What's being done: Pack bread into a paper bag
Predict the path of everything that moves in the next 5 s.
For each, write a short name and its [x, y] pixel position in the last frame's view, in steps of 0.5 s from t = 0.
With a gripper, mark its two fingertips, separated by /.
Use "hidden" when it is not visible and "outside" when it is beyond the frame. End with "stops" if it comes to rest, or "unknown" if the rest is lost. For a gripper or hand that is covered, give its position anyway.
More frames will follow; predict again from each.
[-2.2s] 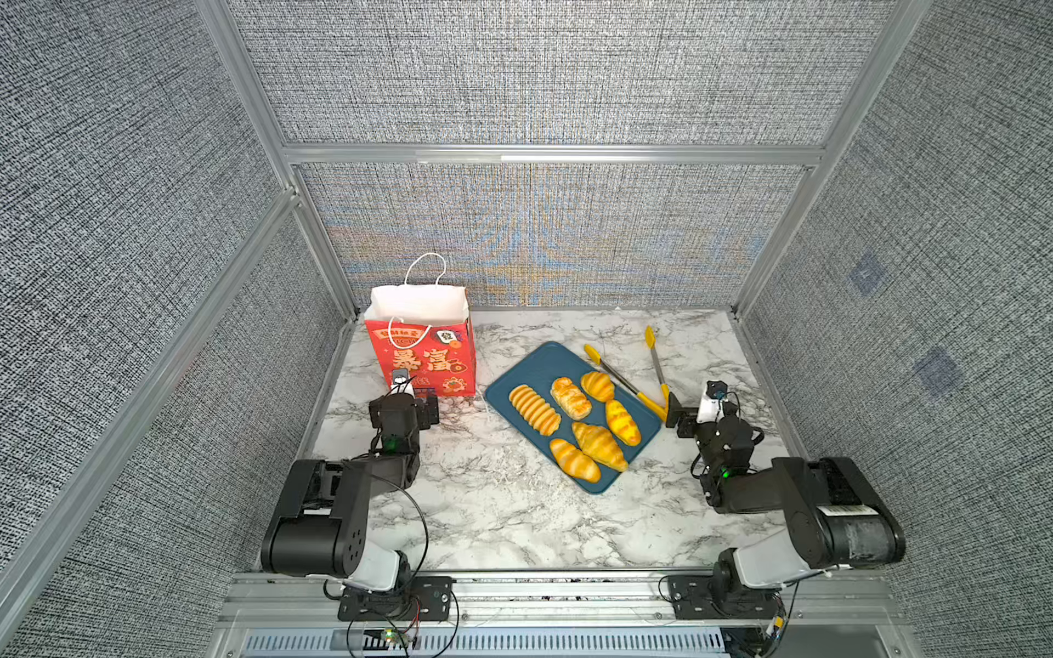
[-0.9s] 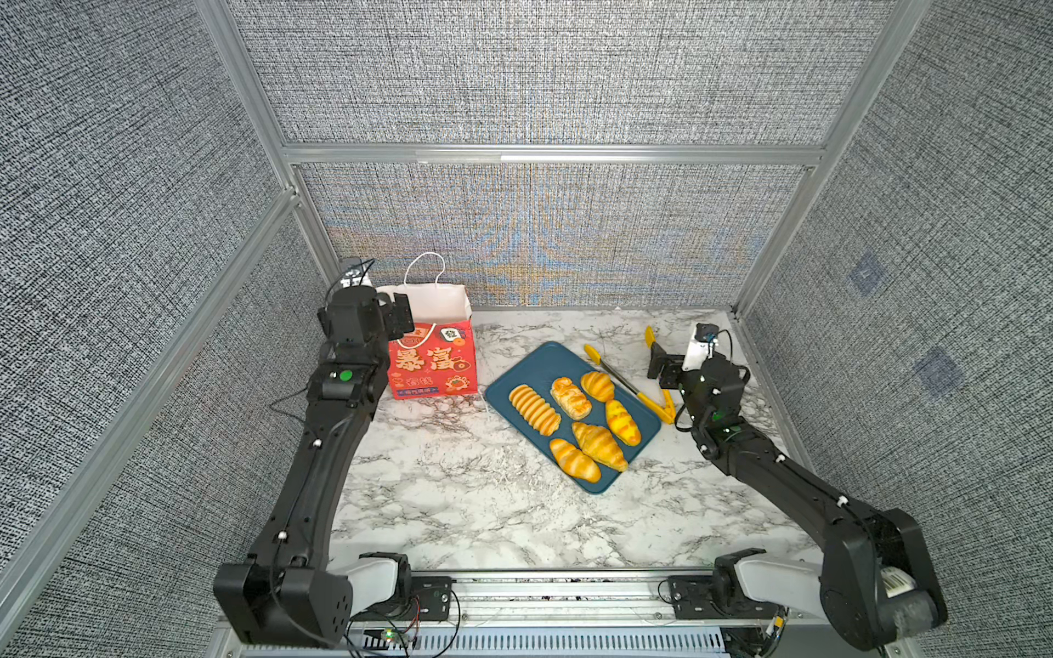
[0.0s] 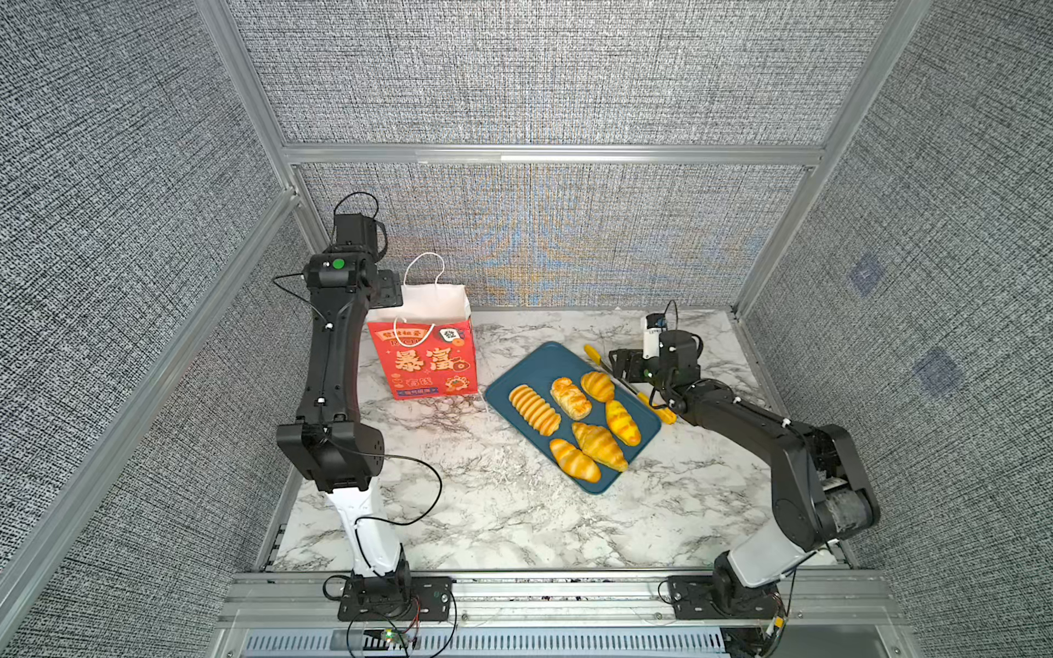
red paper bag: [424, 342] [426, 342] [425, 343] [420, 349] [418, 361] [418, 370] stops
robot's left gripper: [347, 298]/[388, 294] [354, 315]/[388, 312] [373, 314]/[375, 314] [366, 329]/[368, 329] [367, 331]/[368, 331] [360, 340]/[376, 340] [333, 330]/[382, 328] [324, 304]/[376, 295] [325, 306]/[375, 290] [333, 308]/[381, 293] [336, 308]/[384, 293]
robot's right gripper: [610, 353]/[643, 353] [606, 361]/[636, 361] [600, 363]/[629, 362] [594, 361]/[624, 360] [594, 367]/[625, 366] [594, 373]/[625, 372] [596, 347]/[632, 348] [633, 313]/[670, 317] [649, 381]/[685, 386] [640, 398]/[674, 400] [640, 397]/[675, 398]

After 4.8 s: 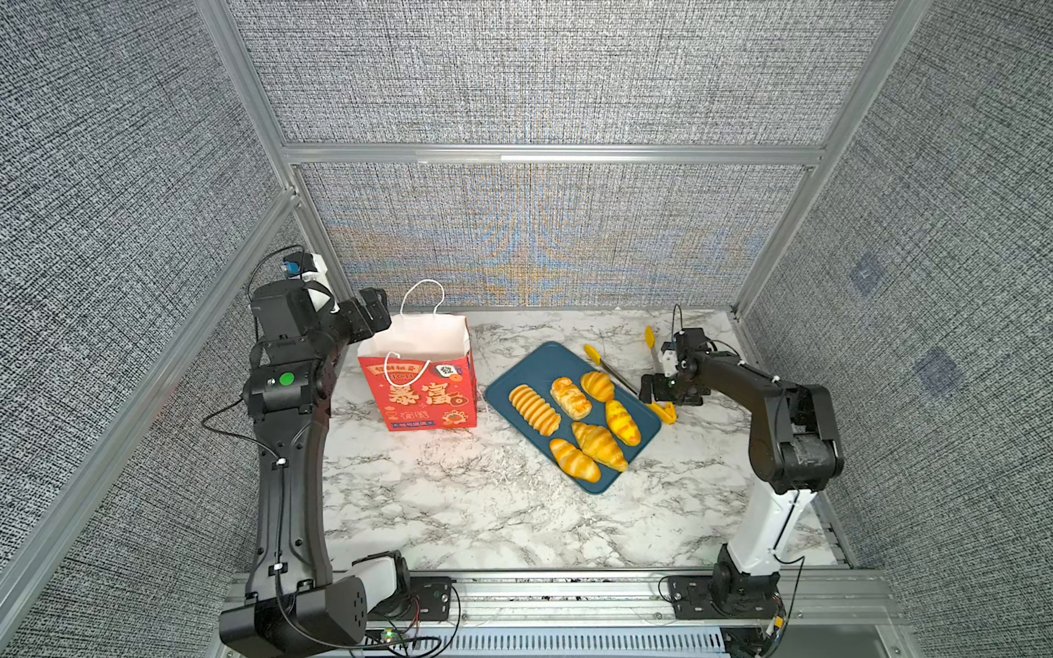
yellow-tipped metal tongs: [643, 378] [645, 376] [647, 373] [645, 370] [658, 364] [641, 385] [619, 438] [633, 436] [622, 426] [615, 424] [610, 421]
robot's left gripper: [335, 308]/[383, 293] [338, 307]/[386, 293] [340, 308]/[387, 293] [343, 308]/[389, 294] [344, 307]/[390, 292] [348, 301]/[395, 287] stops
robot's right gripper: [641, 397]/[675, 399] [635, 394]/[670, 394] [639, 393]/[674, 390] [642, 389]/[661, 388] [652, 381]/[665, 380] [628, 400]/[642, 397] [613, 455]/[637, 451] [625, 450]/[651, 448] [614, 436]/[640, 434] [604, 441]/[629, 438] [608, 436]/[623, 434]

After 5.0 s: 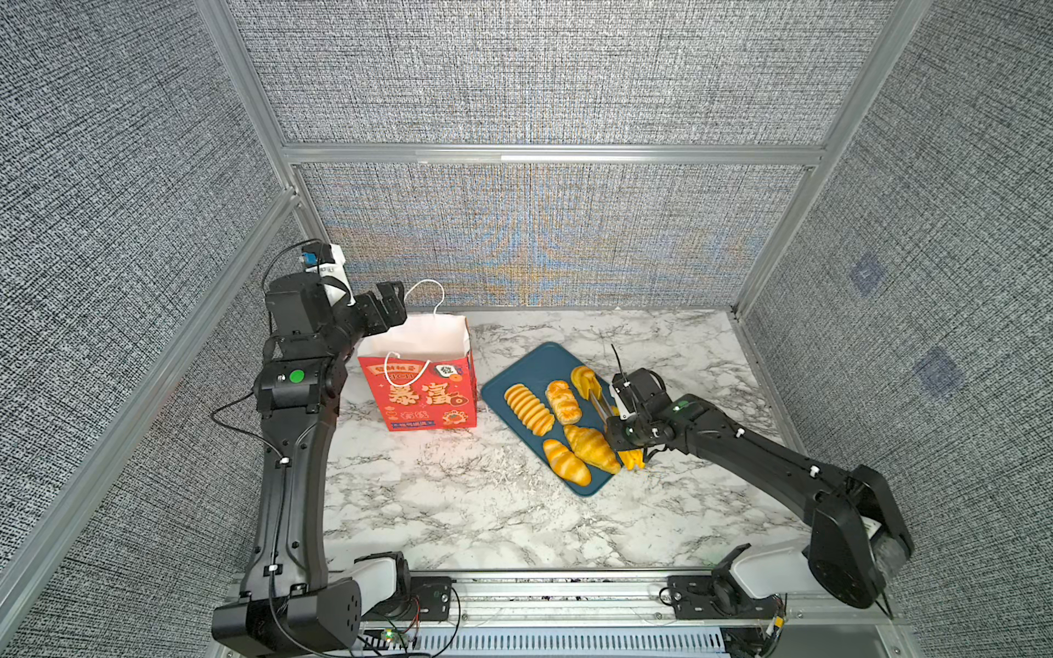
yellow-tipped metal tongs: [610, 421] [604, 367] [530, 341] [526, 343] [523, 346] [520, 349] [546, 378] [572, 408] [597, 437] [588, 384] [524, 346]
small round croissant: [584, 382] [574, 316] [479, 286] hidden hidden hidden hidden hidden hidden hidden hidden
braided bread roll: [563, 401] [563, 401] [563, 401] [563, 401] [563, 401] [563, 401] [563, 401] [564, 400] [564, 400] [555, 338] [480, 298]
robot's left gripper: [352, 297]/[401, 285] [350, 288]/[399, 276] [334, 277]/[386, 264] [332, 280]/[385, 267] stops
robot's right gripper: [608, 436]/[623, 434] [601, 387]/[616, 384] [542, 369]/[554, 361] [504, 383]/[515, 373] [497, 385]/[512, 372] [521, 373]/[539, 360] [584, 413]/[607, 405] [593, 455]/[617, 450] [594, 452]/[608, 449] [587, 407]/[601, 404] [529, 367]/[542, 359]

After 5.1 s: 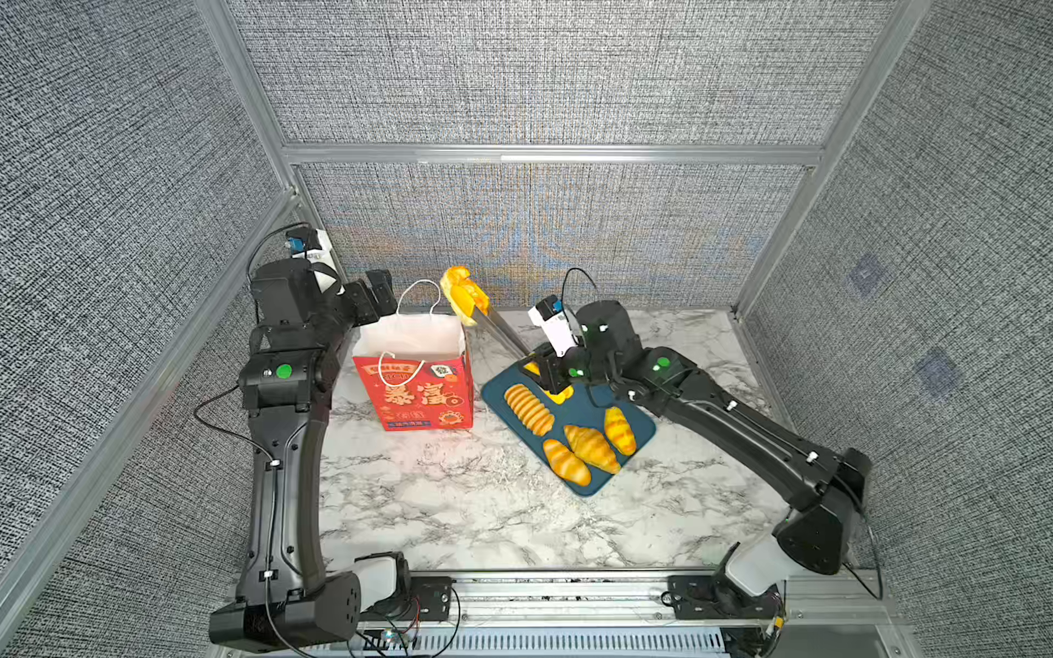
yellow-tipped metal tongs: [508, 339] [471, 355] [471, 357] [472, 357] [542, 367] [574, 444] [565, 442] [570, 437] [571, 443] [578, 421] [580, 383]
braided bread roll: [462, 291] [423, 319] [424, 319] hidden hidden hidden hidden hidden hidden hidden hidden
long ridged bread: [530, 410] [530, 410] [530, 410] [530, 410] [530, 410] [528, 409] [523, 408] [522, 408] [522, 408] [530, 378] [531, 329]
robot's right gripper: [517, 366]/[530, 358] [488, 384]/[499, 374] [485, 385]/[501, 372] [485, 383]/[503, 368] [545, 396]/[566, 385] [571, 465]/[592, 456] [561, 464]/[582, 455] [568, 457]/[591, 446] [566, 464]/[588, 452] [569, 459]/[579, 453] [584, 400]/[597, 396]

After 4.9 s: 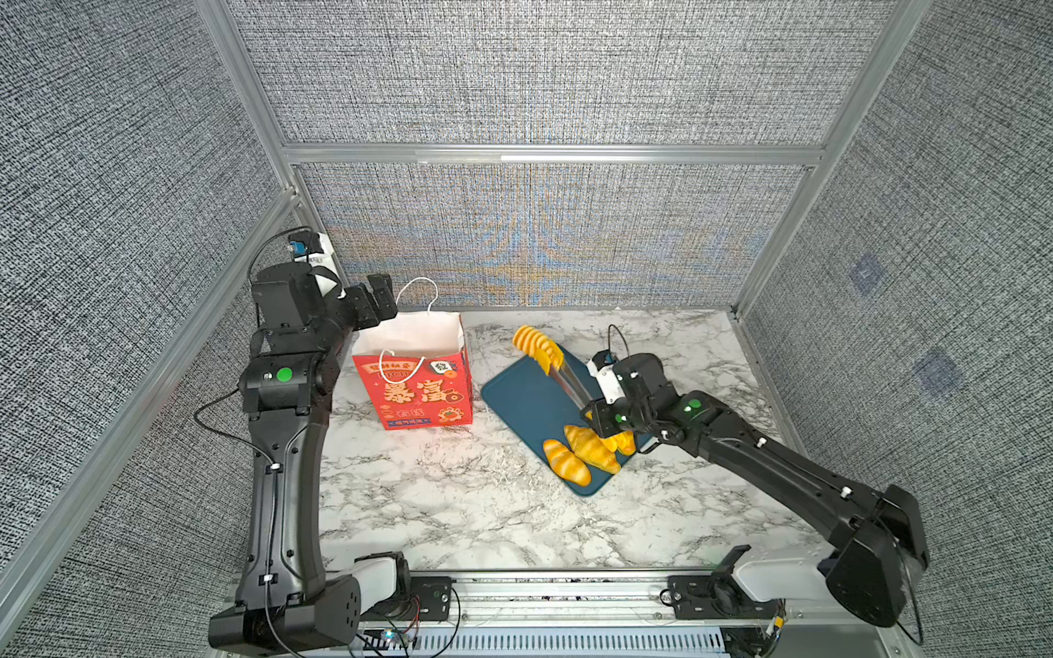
yellow-tipped metal tongs: [586, 398] [563, 341] [503, 346] [483, 356] [483, 353] [540, 378] [589, 446] [606, 471] [607, 471] [606, 483] [605, 486]
long ridged bread: [538, 347] [512, 279] [441, 295] [422, 313] hidden hidden hidden hidden hidden hidden hidden
robot's right gripper: [581, 414]/[594, 410] [567, 363]/[579, 358] [512, 371]/[523, 363] [493, 377]/[503, 369] [488, 380]/[504, 366] [548, 415]/[567, 402] [589, 467]/[609, 458] [603, 493]/[624, 485] [602, 488]/[623, 479] [605, 504]/[625, 495] [602, 496]/[622, 486]

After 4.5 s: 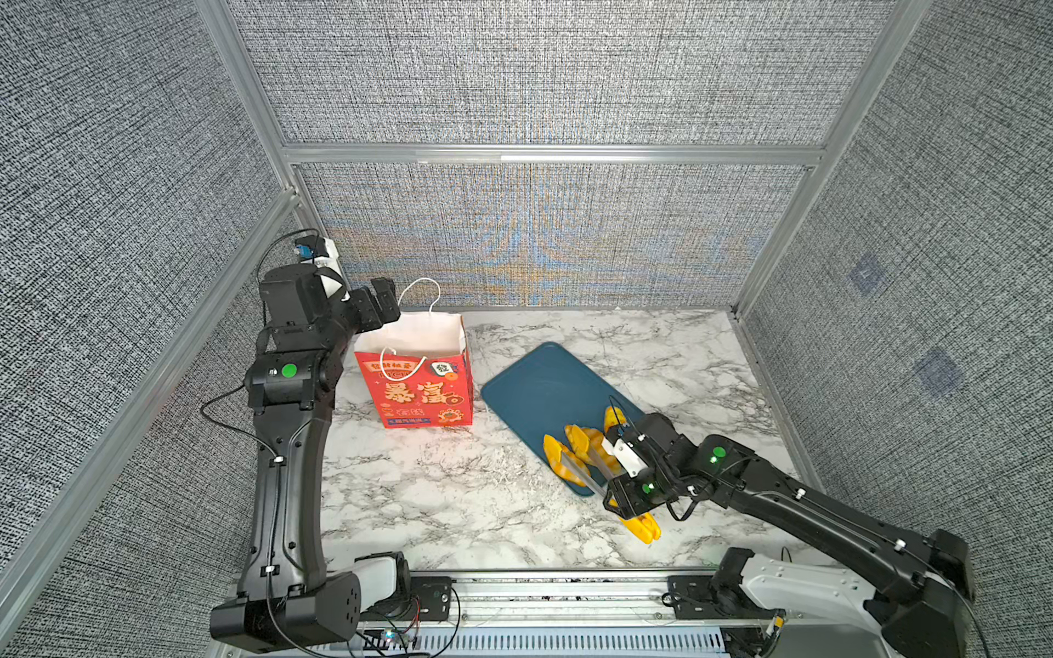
yellow-tipped metal tongs: [605, 484] [605, 486] [605, 489] [600, 482] [591, 469] [594, 468] [612, 475] [622, 482] [626, 490] [629, 497] [623, 506]
robot's right gripper: [605, 505]/[625, 496] [602, 496]/[622, 486] [605, 508]/[625, 498] [607, 509]/[617, 504] [594, 493]/[604, 487] [594, 483]/[614, 473] [613, 493]/[633, 483] [622, 497]/[645, 488] [624, 498]/[646, 489] [633, 511]/[655, 502] [632, 511]/[653, 503]

